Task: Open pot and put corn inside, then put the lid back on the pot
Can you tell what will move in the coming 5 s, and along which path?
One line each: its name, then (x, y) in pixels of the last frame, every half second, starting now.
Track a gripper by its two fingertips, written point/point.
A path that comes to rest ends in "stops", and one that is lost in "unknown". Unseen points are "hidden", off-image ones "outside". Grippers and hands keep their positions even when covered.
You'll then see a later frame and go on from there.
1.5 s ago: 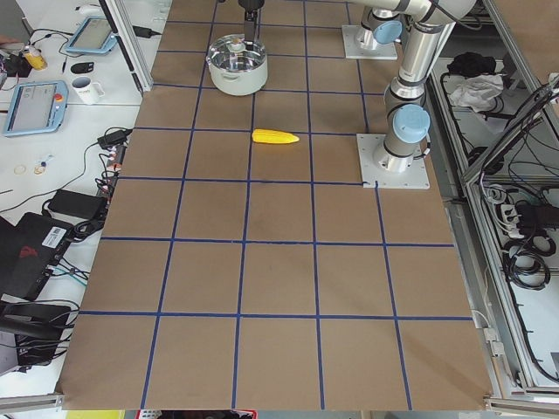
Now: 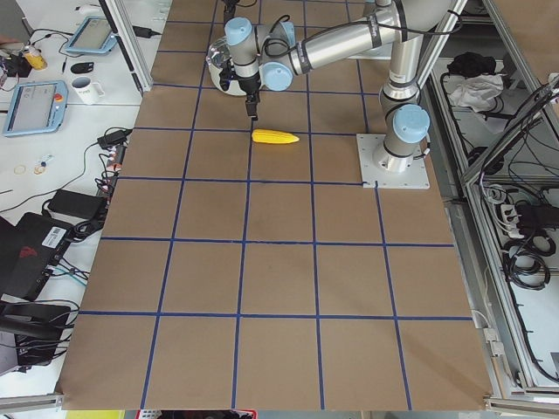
yellow corn cob: (274, 137) (274, 137) (274, 137) (274, 137) (273, 134) (270, 127) (263, 109) (252, 81) (242, 53) (238, 48) (236, 50)
glass pot lid: (237, 51) (237, 51) (237, 51) (237, 49) (240, 40) (252, 19) hidden hidden hidden hidden hidden
right gripper: (254, 120)/(252, 113) (259, 131)/(257, 123) (264, 142)/(262, 133) (266, 142)/(263, 134) (265, 138)/(263, 131) (261, 131)/(259, 124) (254, 112)/(252, 106) (243, 84)/(242, 77) (232, 55)/(232, 49) (228, 49)/(229, 43) (225, 51)/(226, 44)
left gripper: (227, 27)/(228, 22) (229, 37)/(229, 31) (230, 47)/(230, 40) (231, 45)/(231, 39) (235, 35)/(235, 31) (248, 14)/(248, 10) outside outside outside outside outside

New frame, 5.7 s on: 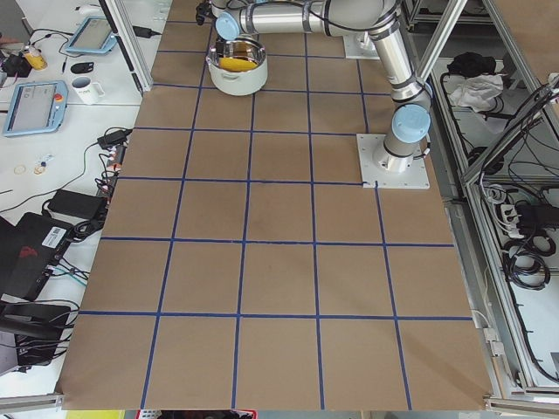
glass pot lid: hidden hidden hidden (240, 19) (236, 33) (234, 44) (235, 47) stops
right gripper: (222, 58)/(224, 49) (220, 56)/(222, 49) (223, 56)/(225, 49) (230, 56)/(231, 49) (239, 52)/(239, 46) stops
left gripper: outside outside outside (235, 14)/(235, 10) (230, 28)/(230, 24) (228, 39)/(228, 34) (229, 43)/(229, 38) (230, 46)/(230, 42) (230, 48)/(230, 42) (230, 49)/(230, 42) (233, 39)/(233, 32)

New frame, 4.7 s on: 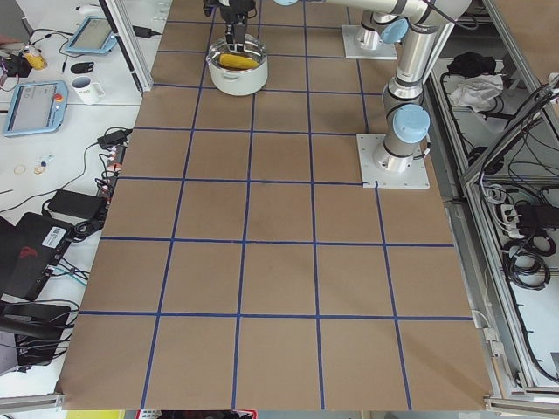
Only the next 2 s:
left gripper: (231, 49)/(231, 42) (235, 32)/(235, 25) (245, 18)/(245, 12) (271, 13)/(272, 8) outside

